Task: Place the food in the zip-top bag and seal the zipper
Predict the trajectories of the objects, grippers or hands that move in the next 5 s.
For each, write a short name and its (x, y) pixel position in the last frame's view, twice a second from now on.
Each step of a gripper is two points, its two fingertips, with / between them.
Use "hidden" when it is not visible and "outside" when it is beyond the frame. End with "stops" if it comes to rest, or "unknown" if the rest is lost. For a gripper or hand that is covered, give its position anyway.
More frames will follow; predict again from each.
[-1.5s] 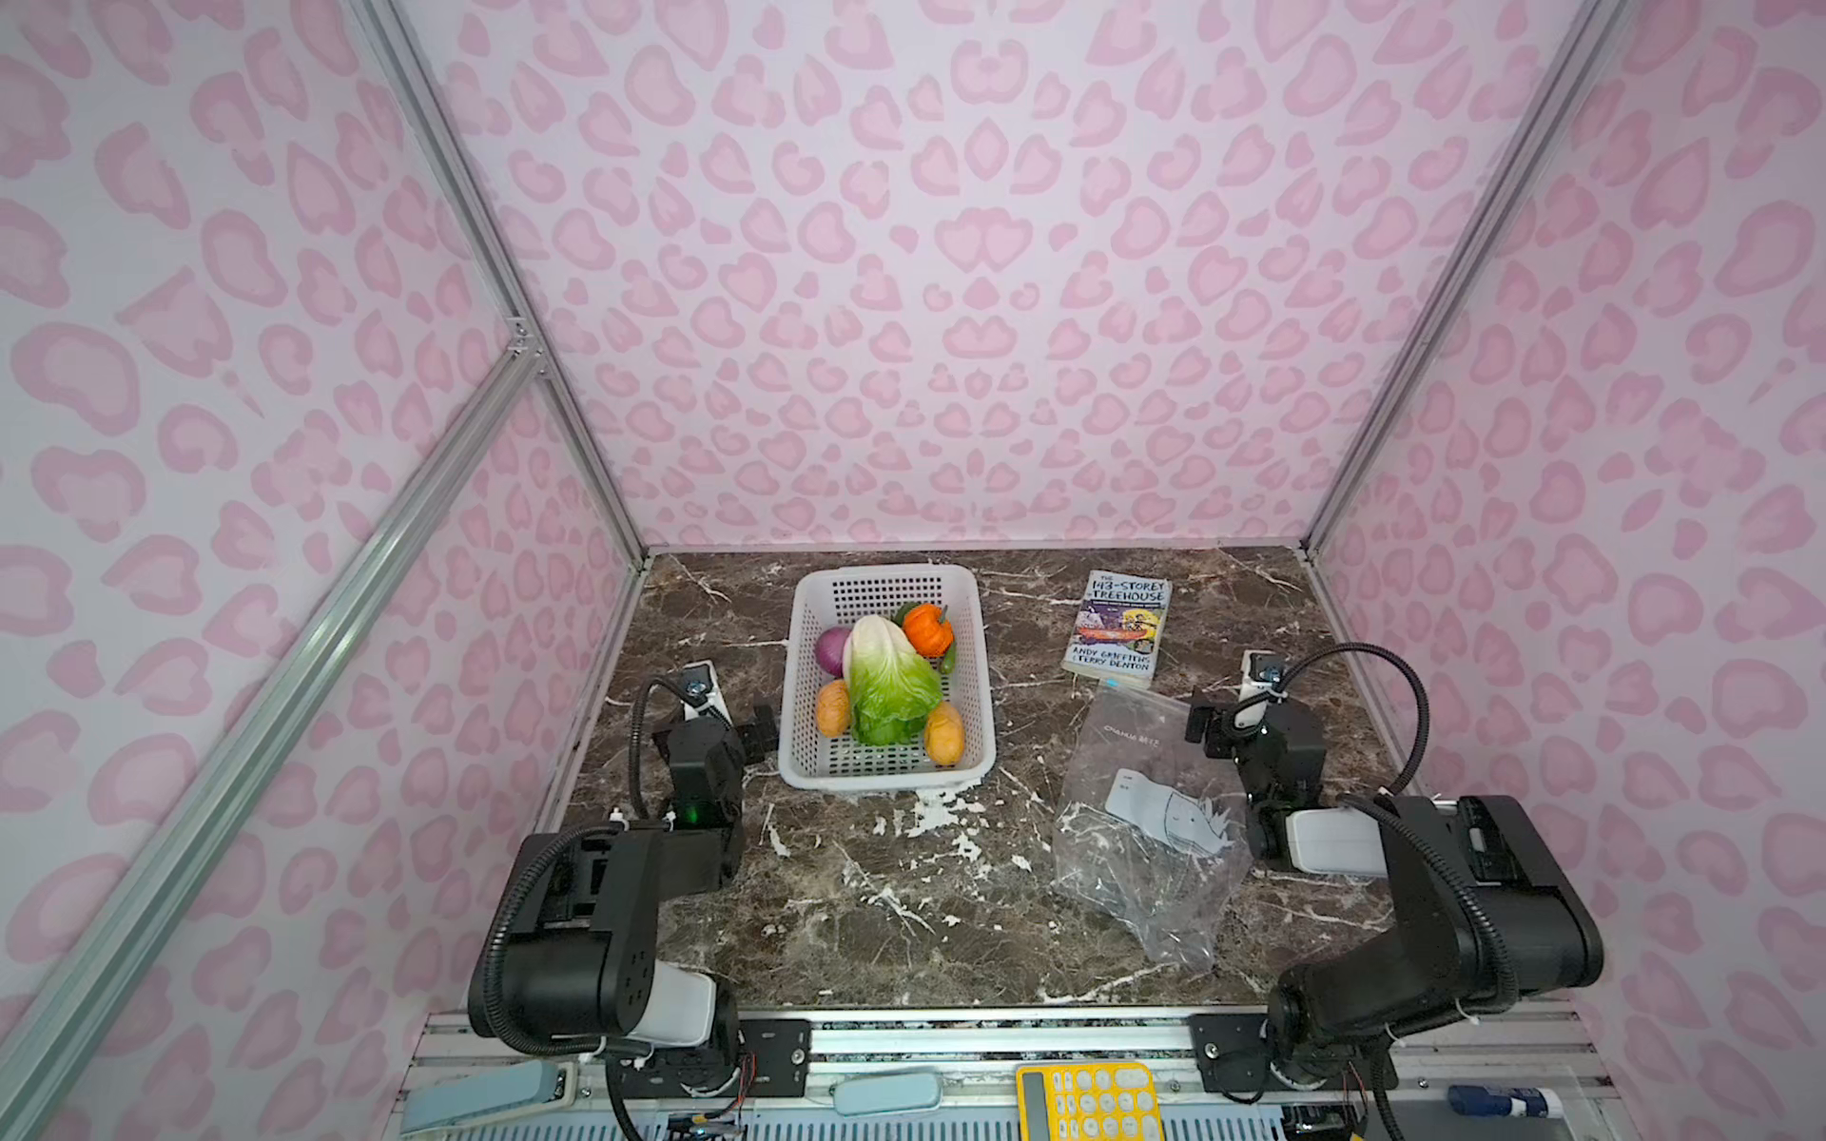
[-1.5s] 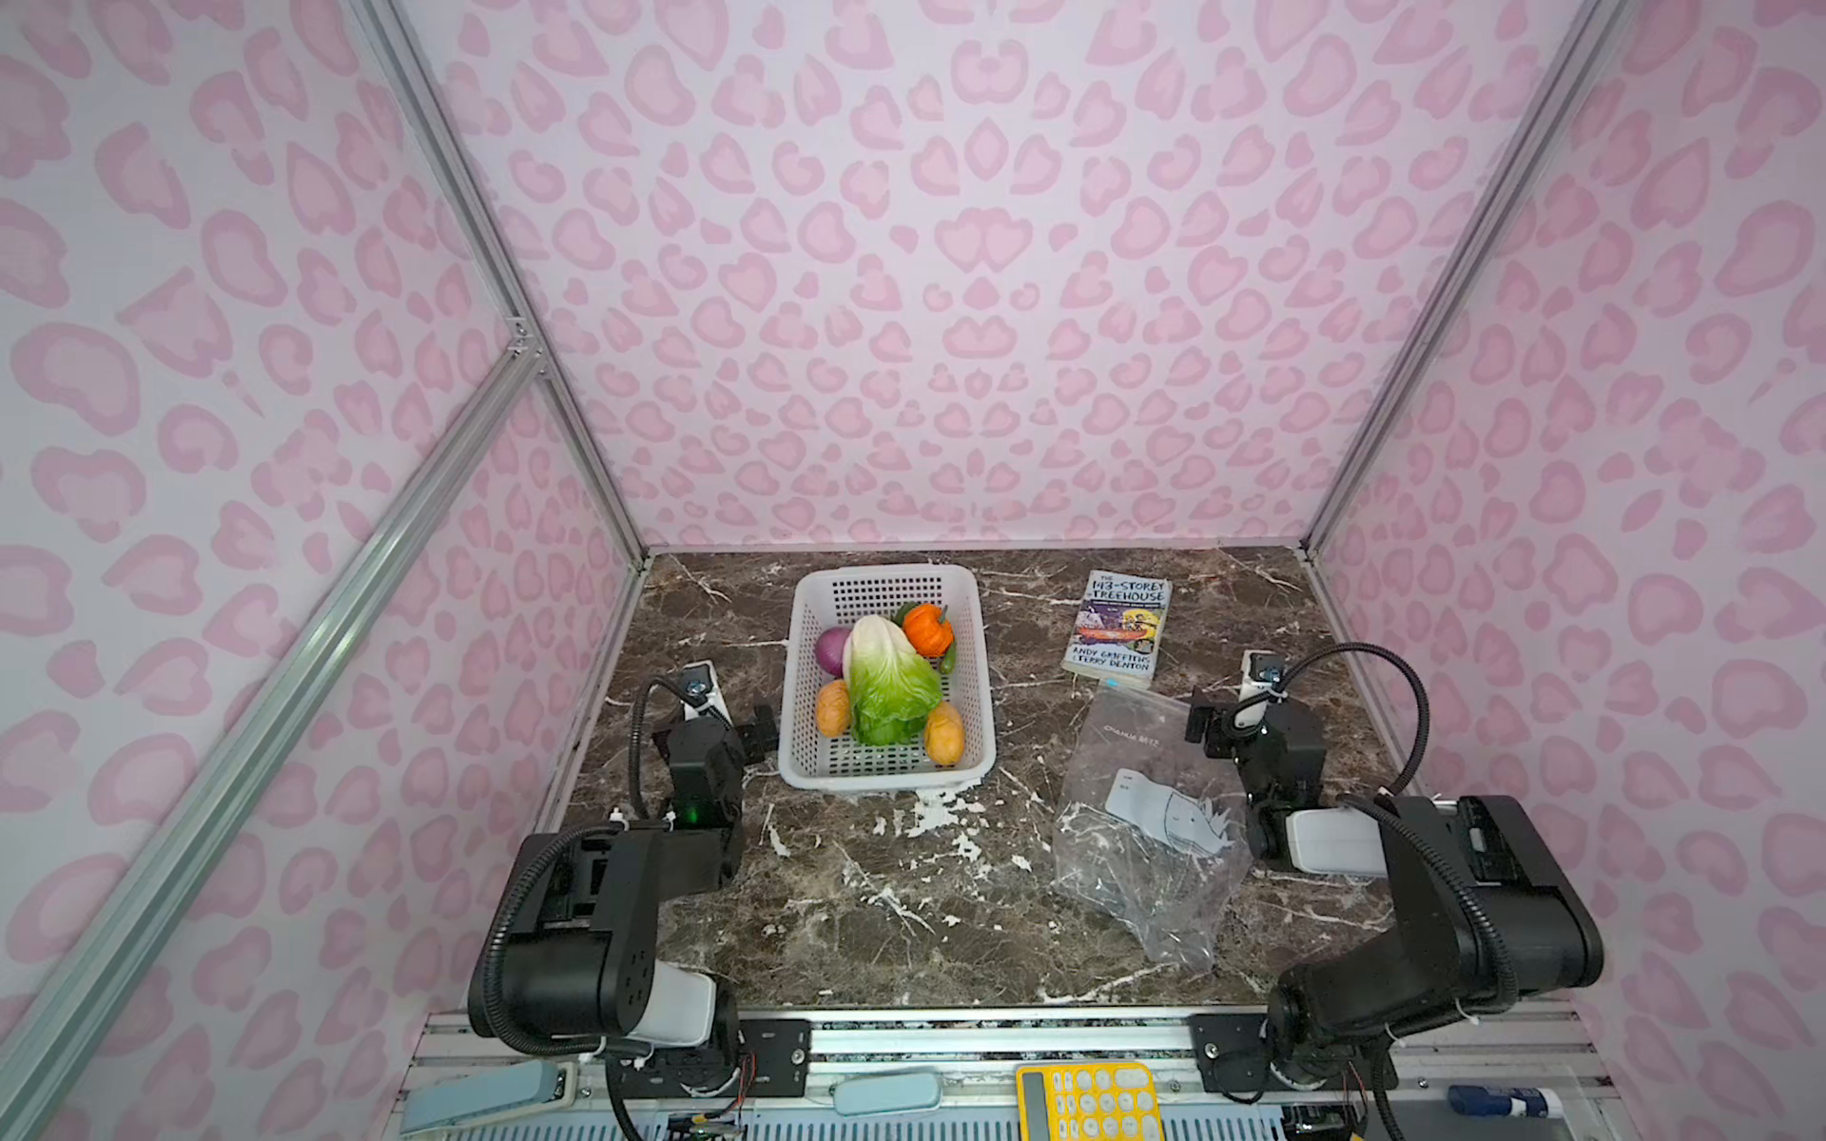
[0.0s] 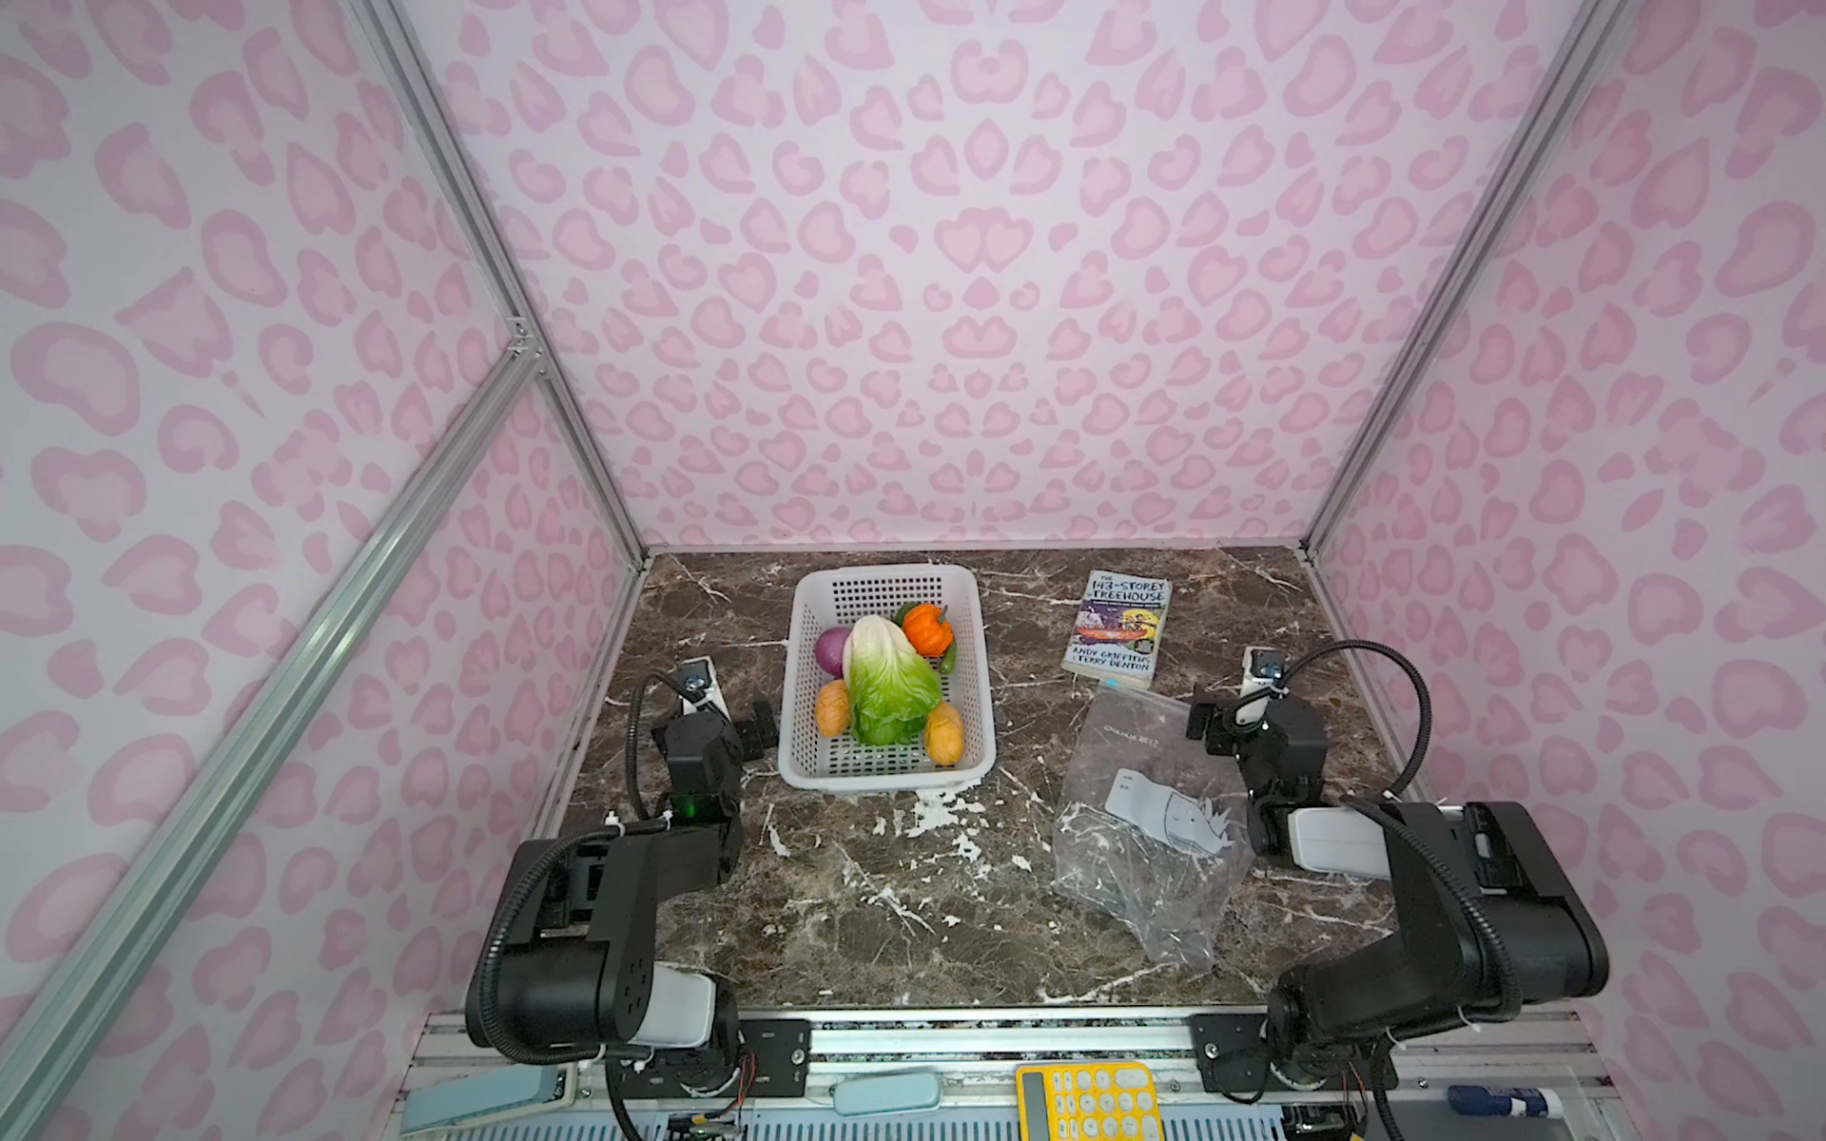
clear zip-top bag: (1161, 819) (1162, 819) (1164, 819) (1155, 827) (1118, 826) (1110, 824) (1107, 824) (1110, 816) (1153, 719) (1122, 688) (1090, 686)
robot's left gripper: (685, 704)/(755, 691) (637, 646)/(713, 624) (728, 626)/(793, 613) (761, 622)/(819, 609) (761, 621)/(819, 608) (764, 622)/(821, 607) (770, 623)/(826, 609) (771, 624)/(827, 609) (827, 622)/(883, 619) (998, 663)/(1051, 693) (1074, 687)/(1130, 718)
robot's right gripper: (1198, 687)/(1270, 691) (1174, 637)/(1232, 633) (1140, 710)/(1200, 697) (1140, 730)/(1180, 718) (1168, 739)/(1170, 739) (1173, 738)/(1189, 739) (1133, 774)/(1197, 763) (1160, 763)/(1161, 762) (1208, 677)/(1210, 678) (1206, 650)/(1208, 651) (1139, 656)/(1141, 657)

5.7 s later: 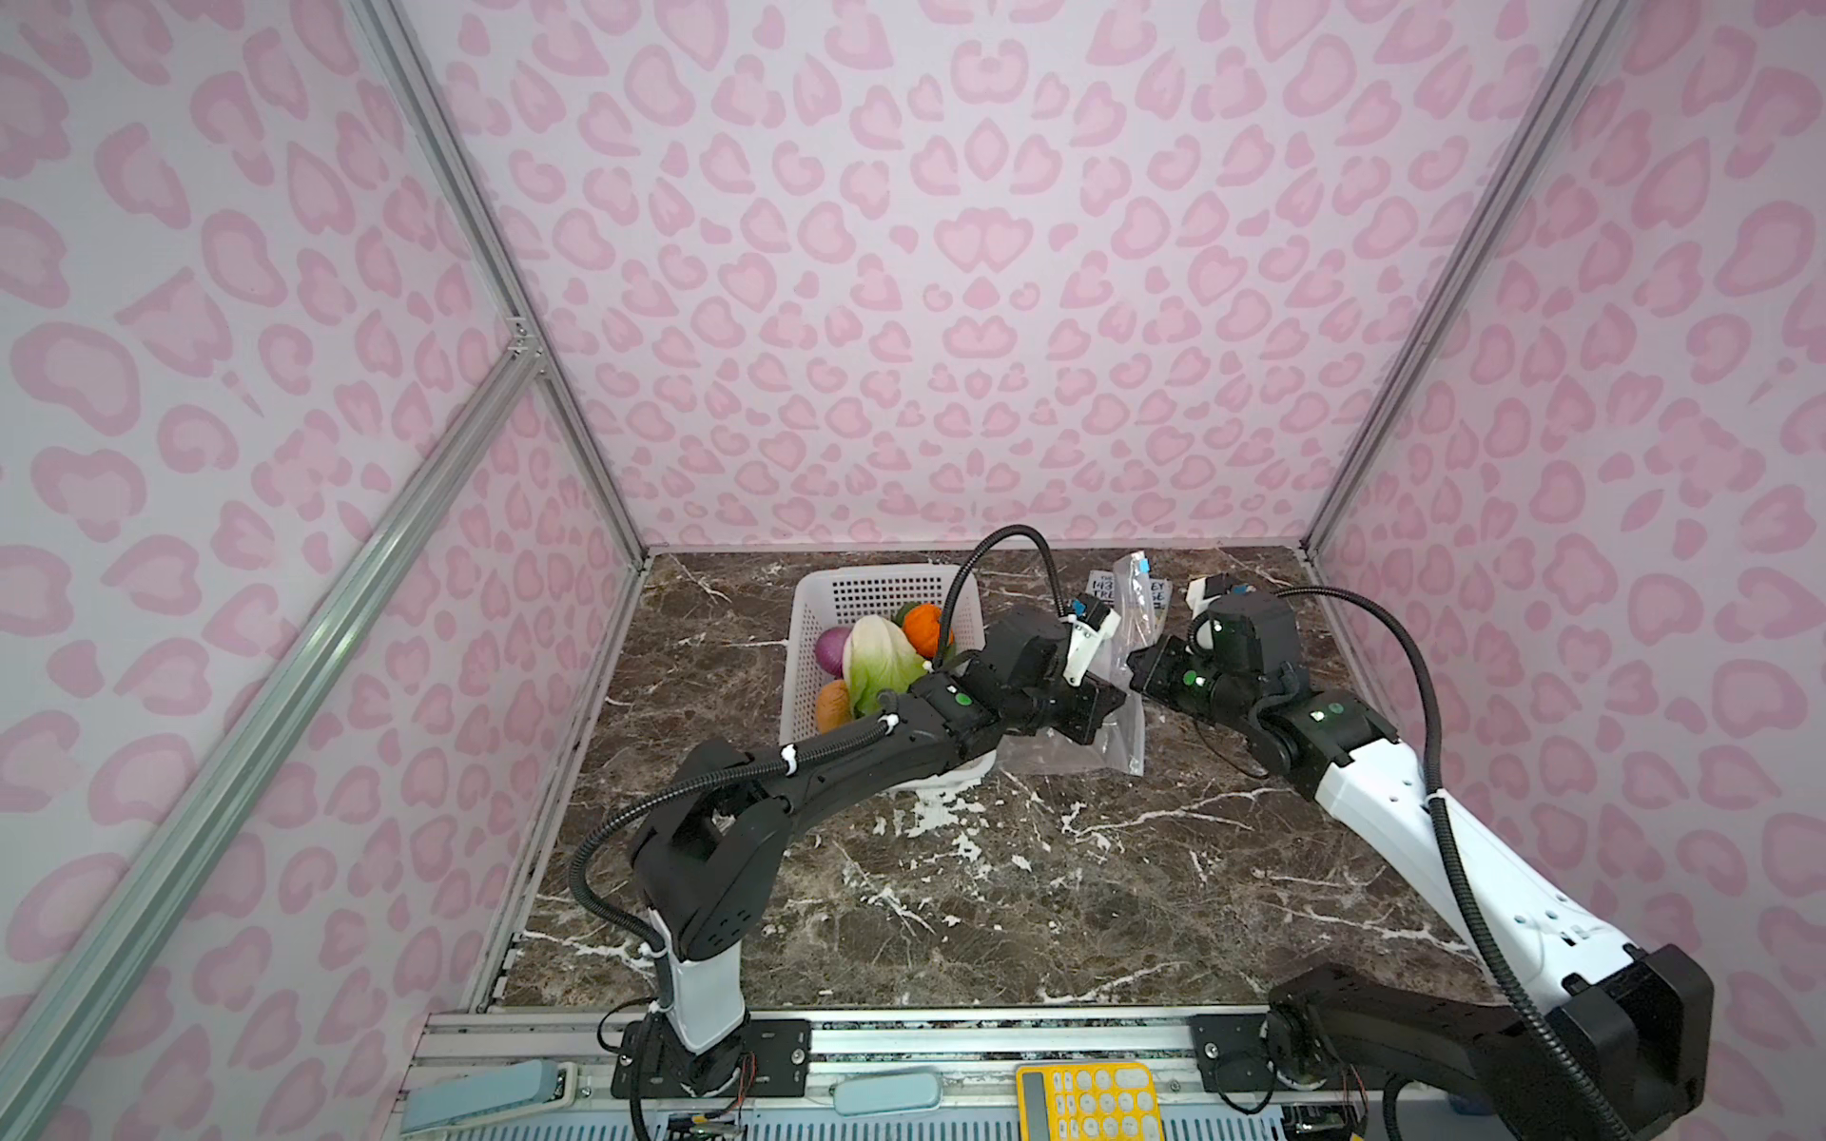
clear zip-top bag: (1078, 685) (1077, 688) (1079, 692) (1081, 693) (1074, 696) (1064, 699) (1080, 687) (1084, 695) (1078, 707) (1083, 701) (1114, 702)
robot's left gripper: (1121, 696)/(1122, 697) (1109, 690)/(1109, 691) (1106, 699)/(1106, 699) (1105, 702)/(1105, 702) (1050, 656)/(1090, 669) (1080, 632)/(1109, 636) (1093, 630)/(1094, 630) (1102, 616)/(1102, 616) (1101, 640)/(1102, 640) (1093, 643)/(1093, 643) (1055, 630)/(1056, 630)
robot's right gripper: (1129, 658)/(1130, 659) (1137, 607)/(1175, 624) (1130, 640)/(1147, 642) (1104, 656)/(1106, 656) (1124, 647)/(1126, 647) (1103, 655)/(1104, 655) (1130, 642)/(1131, 642) (1200, 605)/(1202, 605) (1105, 651)/(1156, 647) (1080, 673)/(1104, 673) (1208, 634)/(1225, 632)

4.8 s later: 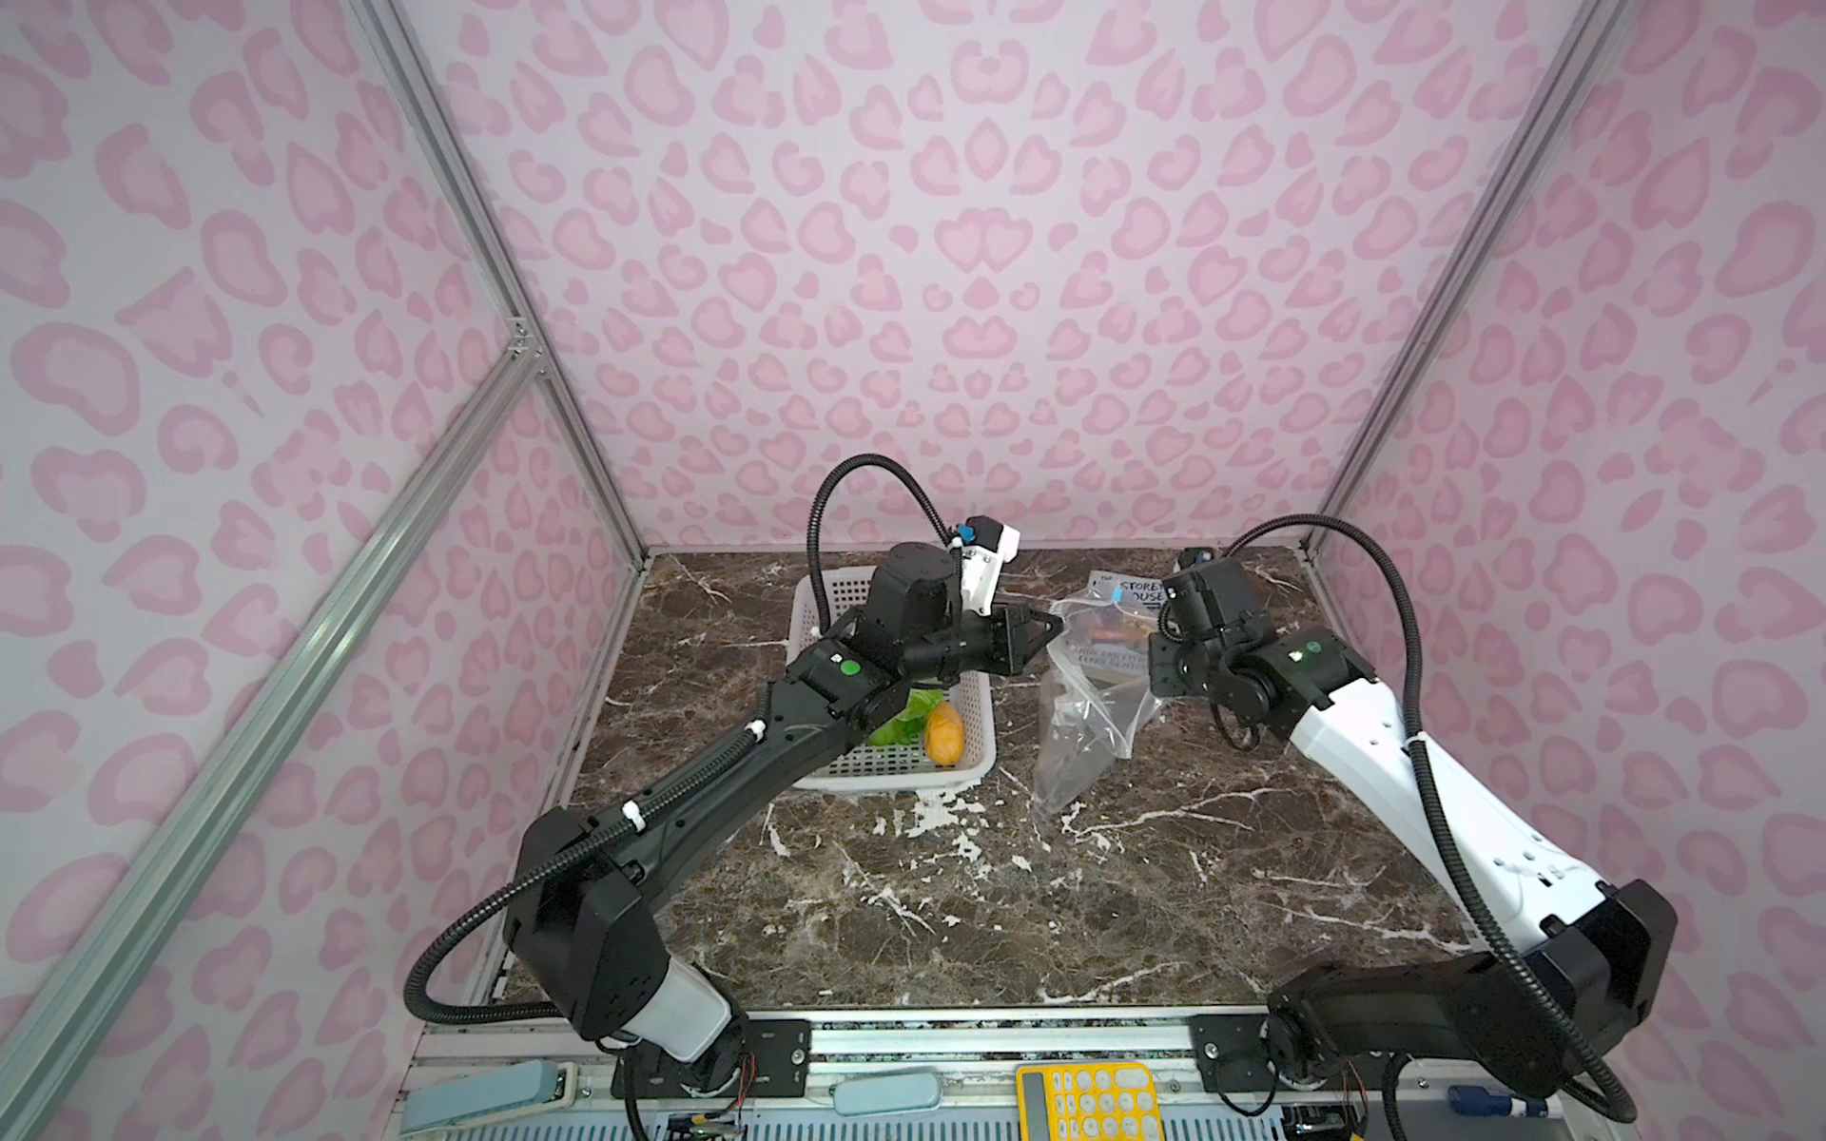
clear zip-top bag: (1096, 693) (1141, 716) stops
yellow-orange potato: (944, 733) (944, 733) (944, 733) (944, 733) (944, 733) (944, 733) (944, 733) (944, 736) (924, 753) (910, 767) (906, 781)
robot's left gripper: (1062, 625)/(1063, 625) (1059, 655)/(1060, 655) (1048, 669)/(1049, 669) (1043, 668)/(1044, 668) (1006, 676)/(1035, 679) (939, 650)/(981, 647) (953, 675)/(985, 671) (932, 698)/(974, 693) (919, 722)/(965, 717) (905, 738)/(956, 741) (904, 762)/(948, 768)
robot's right gripper: (1165, 655)/(1190, 654) (1172, 656)/(1174, 656) (1109, 665)/(1156, 660) (1128, 651)/(1130, 651) (1105, 659)/(1107, 659) (1094, 661)/(1096, 660) (1100, 671)/(1102, 671) stops

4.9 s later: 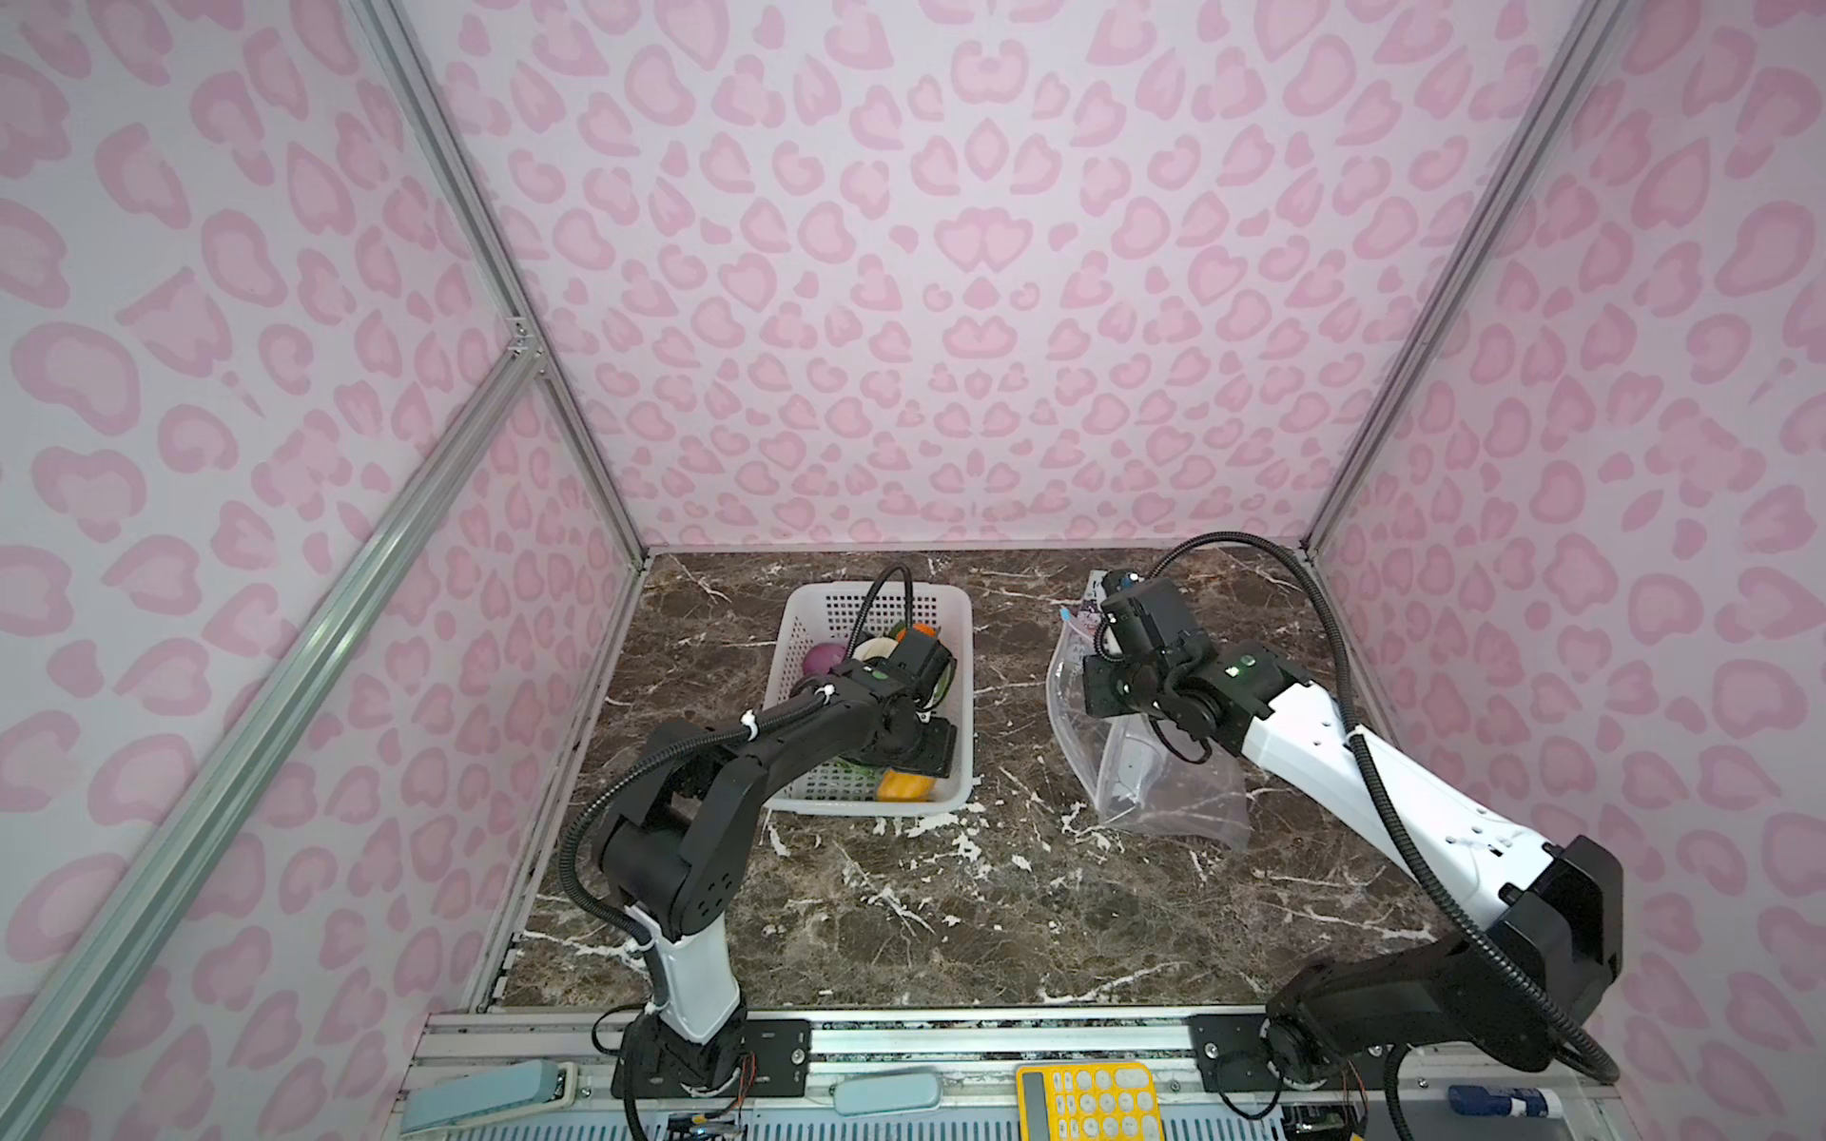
yellow-orange potato: (904, 782) (917, 780) (924, 779) (926, 779) (929, 777) (929, 747) (936, 699) (1019, 660) (1058, 668) (1068, 694) (1093, 715)
robot's left gripper: (902, 759)/(947, 766) (918, 736)/(969, 741) (911, 760)/(956, 773) (911, 771)/(950, 784) (918, 775)/(957, 787) (928, 737)/(954, 743) (924, 700)/(948, 702) (1023, 650)/(1044, 652) (1056, 667)/(1077, 666) (1058, 697)/(1081, 696) (1036, 716)/(1079, 715)

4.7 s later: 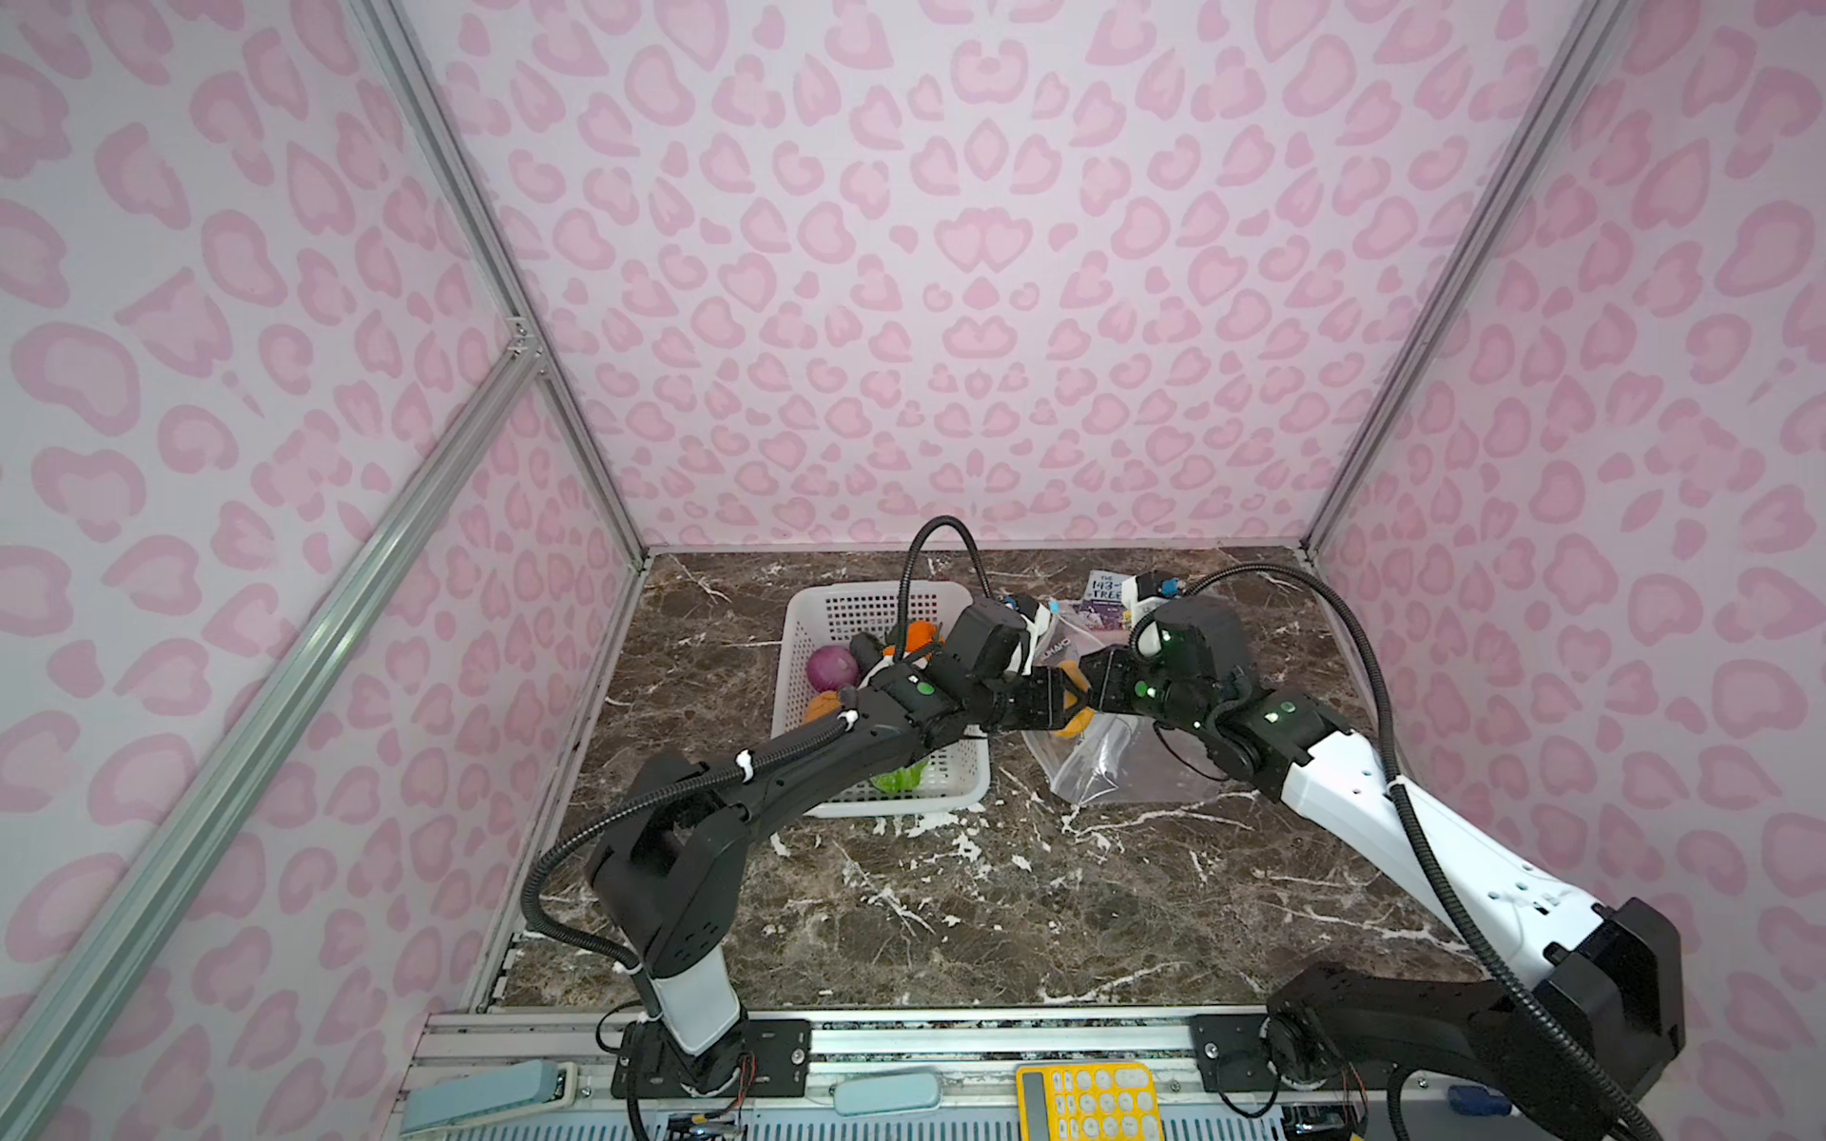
yellow-orange potato: (1070, 702) (1105, 721) (1140, 741) (1163, 755) (1160, 761) (1146, 766) stops
robot's left gripper: (1060, 701)/(1086, 700) (1036, 714)/(1083, 713) (999, 708)/(1049, 711) (1056, 695)/(1057, 695) (1034, 695)/(1035, 695) (1023, 687)/(1024, 688) (1005, 680)/(1030, 683) (936, 658)/(974, 654) (838, 630)/(878, 624) (799, 648)/(851, 653) (809, 664)/(859, 671)
robot's right gripper: (1082, 662)/(1084, 662) (1079, 668)/(1081, 668) (1079, 660)/(1082, 661) (1089, 664)/(1093, 665) (1113, 673)/(1127, 673) (1122, 676)/(1124, 676) (1110, 682)/(1113, 681) stops

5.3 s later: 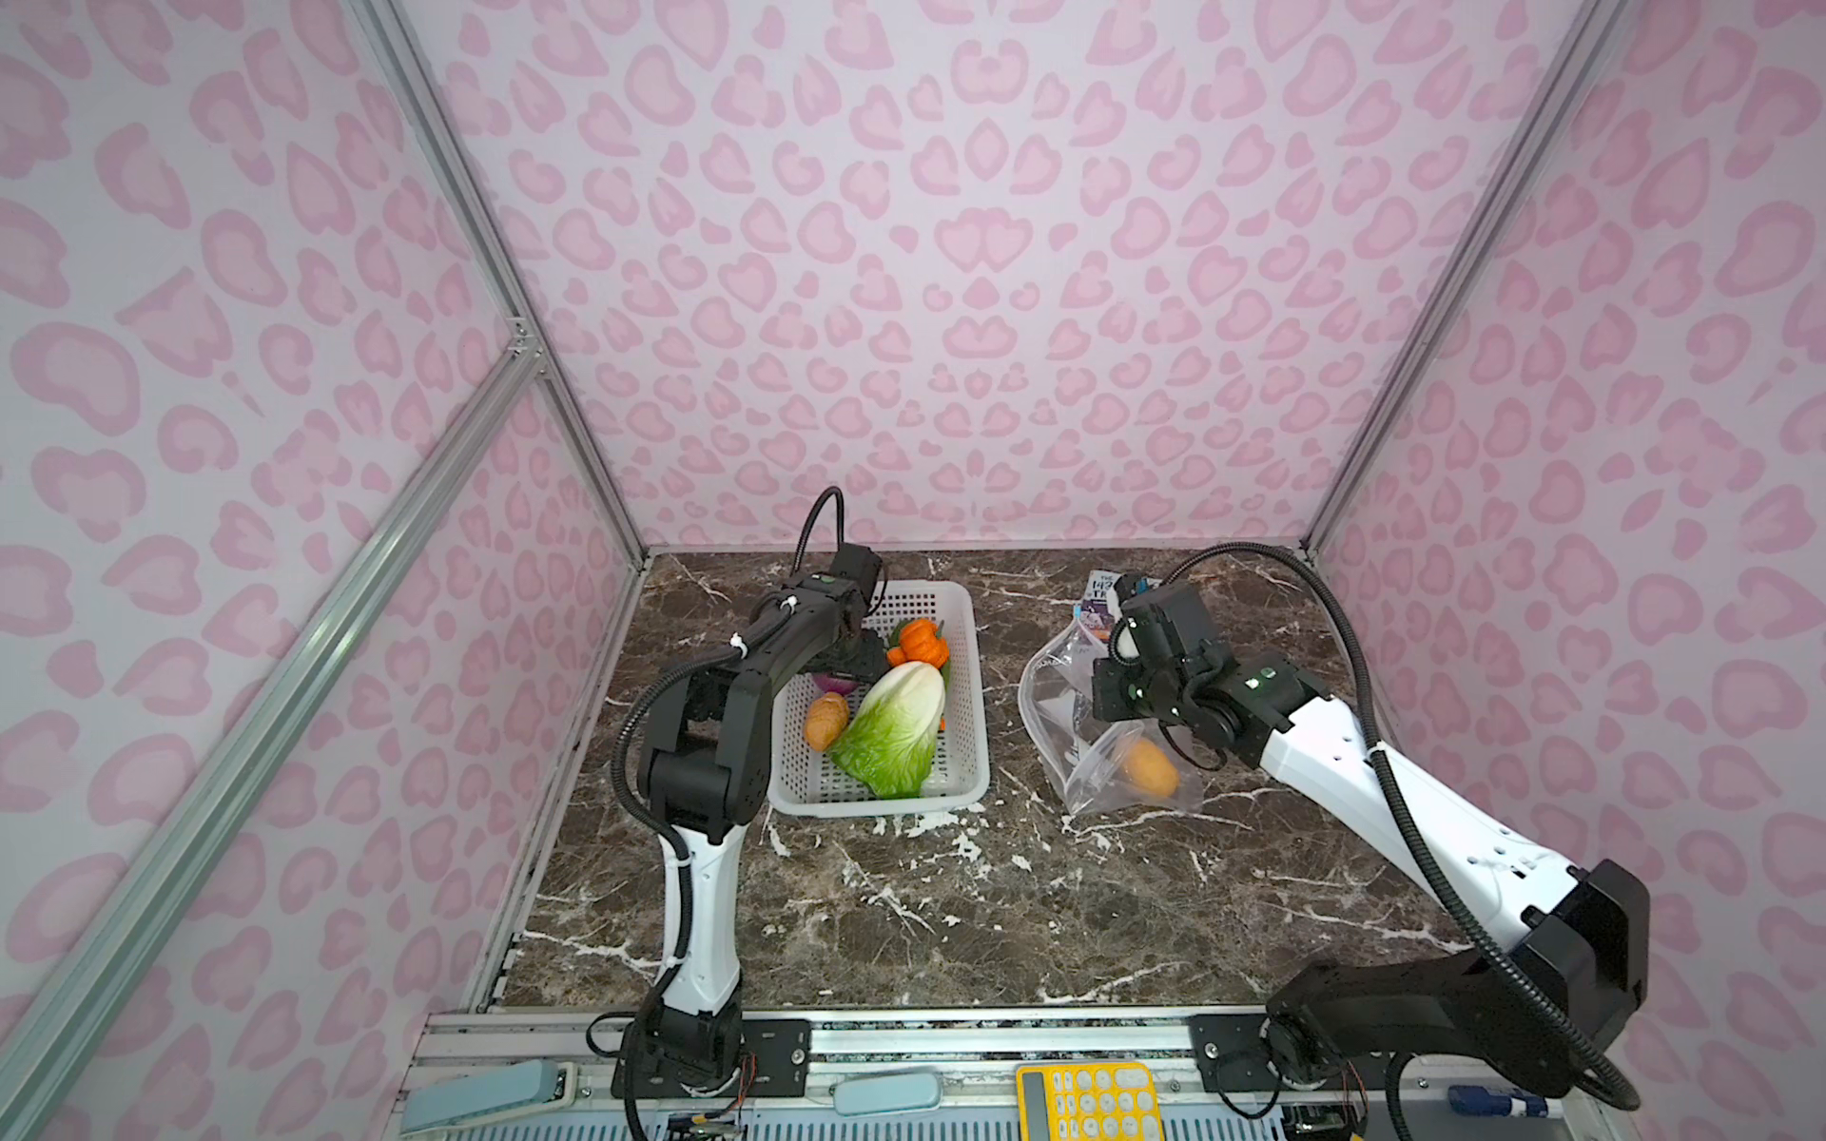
purple onion: (833, 673) (833, 670) (833, 665) hidden hidden (944, 625) (1015, 642) (1038, 669) (1061, 696) (1057, 717) (1058, 724)
robot's left gripper: (813, 668)/(862, 674) (819, 674)/(867, 680) (818, 669)/(858, 675) (808, 652)/(851, 657) (828, 626)/(874, 625) (939, 636)/(980, 630) (1028, 653)/(1063, 644) (1062, 688)/(1091, 674) (1055, 718)/(1089, 704) (1013, 737)/(1055, 731) (1008, 736)/(1058, 731)
robot's right gripper: (1102, 677)/(1104, 677) (1103, 677)/(1105, 676) (1104, 676)/(1106, 676) (1104, 675)/(1106, 675) (1094, 664)/(1096, 664) (1081, 662)/(1083, 662) (1081, 665)/(1082, 665) (1085, 666)/(1086, 666) (1085, 660)/(1087, 660) (1056, 664)/(1058, 663) (1056, 667)/(1058, 667)

